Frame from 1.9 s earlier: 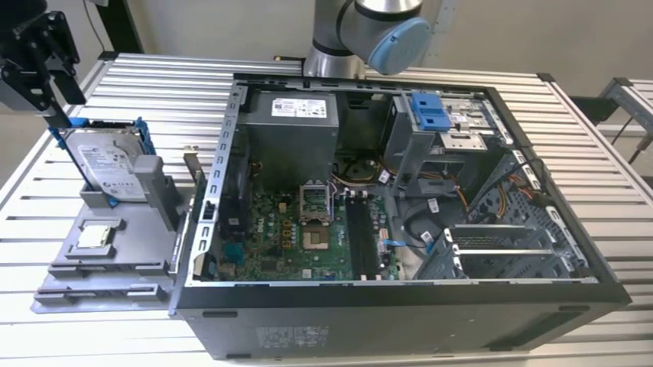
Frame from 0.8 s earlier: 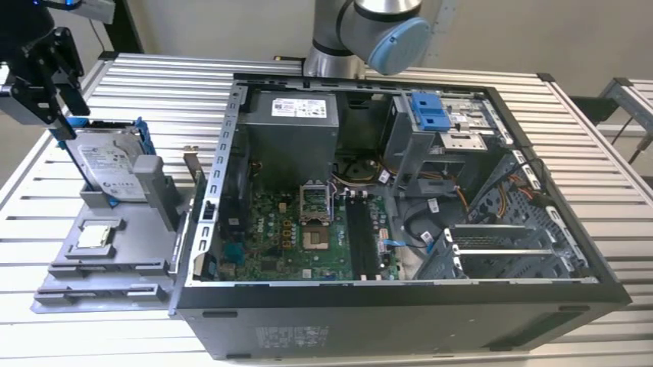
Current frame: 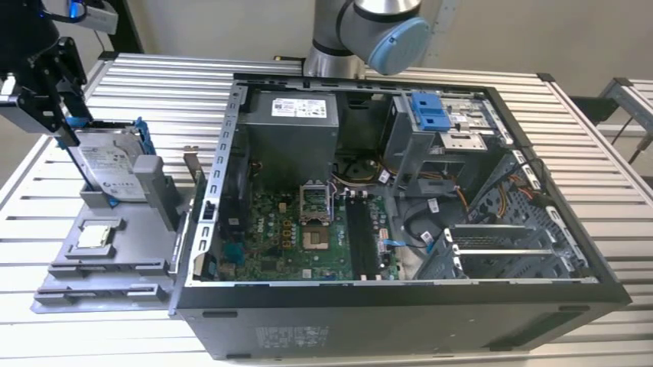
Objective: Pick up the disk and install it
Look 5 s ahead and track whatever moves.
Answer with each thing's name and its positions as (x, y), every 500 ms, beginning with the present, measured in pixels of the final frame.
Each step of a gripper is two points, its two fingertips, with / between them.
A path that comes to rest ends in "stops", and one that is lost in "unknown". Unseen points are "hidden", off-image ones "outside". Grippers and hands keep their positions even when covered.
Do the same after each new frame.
gripper: (85, 111)/(62, 155) (88, 113)/(66, 157) (88, 113)/(66, 157) (88, 113)/(66, 158) (88, 114)/(66, 158) (89, 115)/(67, 159) (90, 118)/(69, 162) (91, 120)/(70, 164) (92, 123)/(71, 167) stops

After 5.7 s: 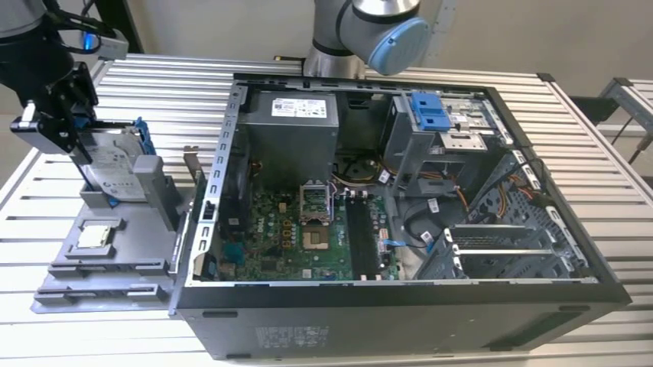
gripper: (96, 129)/(75, 173) (96, 129)/(76, 173) (96, 129)/(76, 173) (96, 129)/(76, 173) (96, 130)/(76, 173) (96, 130)/(76, 173) (96, 130)/(76, 174) (95, 133)/(74, 177) (89, 160)/(89, 160) stops

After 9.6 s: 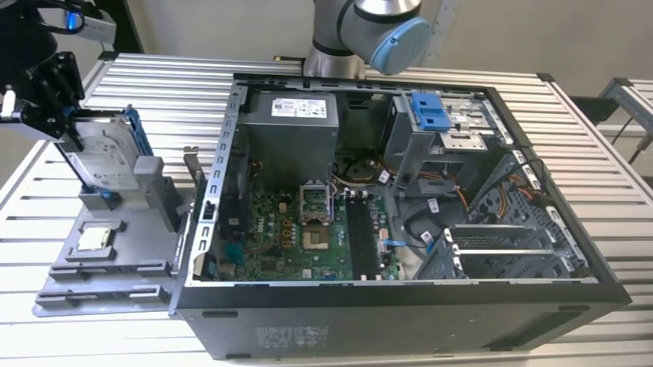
hard disk in blue caddy: (106, 154) (105, 151) (103, 148) (102, 144) (99, 140) (97, 135) (94, 129) (91, 123) (88, 116) (84, 108) (81, 100)
gripper: (79, 149)/(79, 149) (77, 146)/(77, 146) (75, 143)/(75, 143) (72, 138)/(72, 138) (69, 132)/(69, 132) (65, 127)/(65, 127) (62, 121)/(62, 121) (58, 115)/(58, 115) (55, 109)/(55, 109) (51, 103)/(51, 103) (43, 91)/(43, 91)

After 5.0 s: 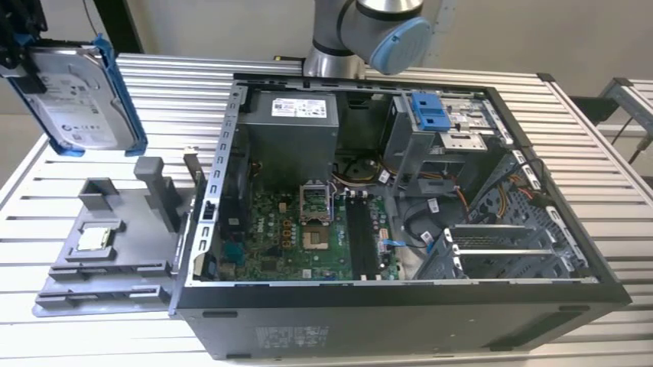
hard disk in blue caddy: (81, 100) (75, 88) (68, 75) (60, 60) (56, 52) (52, 45) (58, 45) (71, 46) (90, 46) (114, 46) (130, 47)
gripper: (43, 91)/(43, 91) (38, 79)/(38, 79) (30, 65)/(30, 65) (18, 46)/(18, 46) (9, 31)/(9, 31) (8, 29)/(8, 29) (12, 29)/(12, 29) (30, 29)/(30, 29) (55, 30)/(55, 30) (80, 31)/(80, 31) (93, 31)/(93, 31)

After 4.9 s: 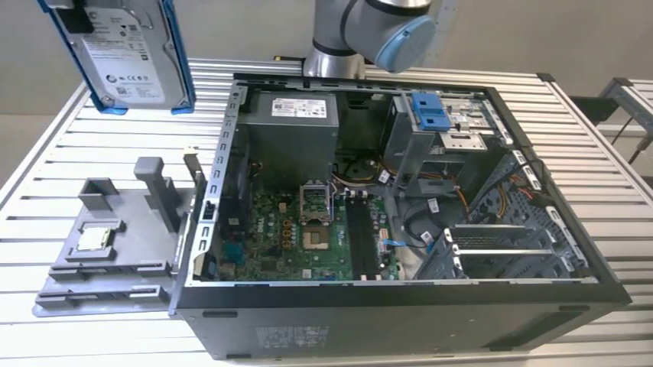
hard disk in blue caddy: (127, 47) (145, 48) (165, 49) (186, 52) (205, 55) (226, 58) (248, 61) (269, 63) (290, 65) (311, 68) (329, 69)
gripper: (90, 31)/(90, 31) (109, 32)/(109, 32) (132, 33)/(132, 33) (154, 36)/(154, 36) (176, 38)/(176, 38) (198, 41)/(198, 41) (220, 44)/(220, 44) (242, 47)/(242, 47) (264, 50)/(264, 50) (284, 54)/(284, 54) (306, 55)/(306, 55)

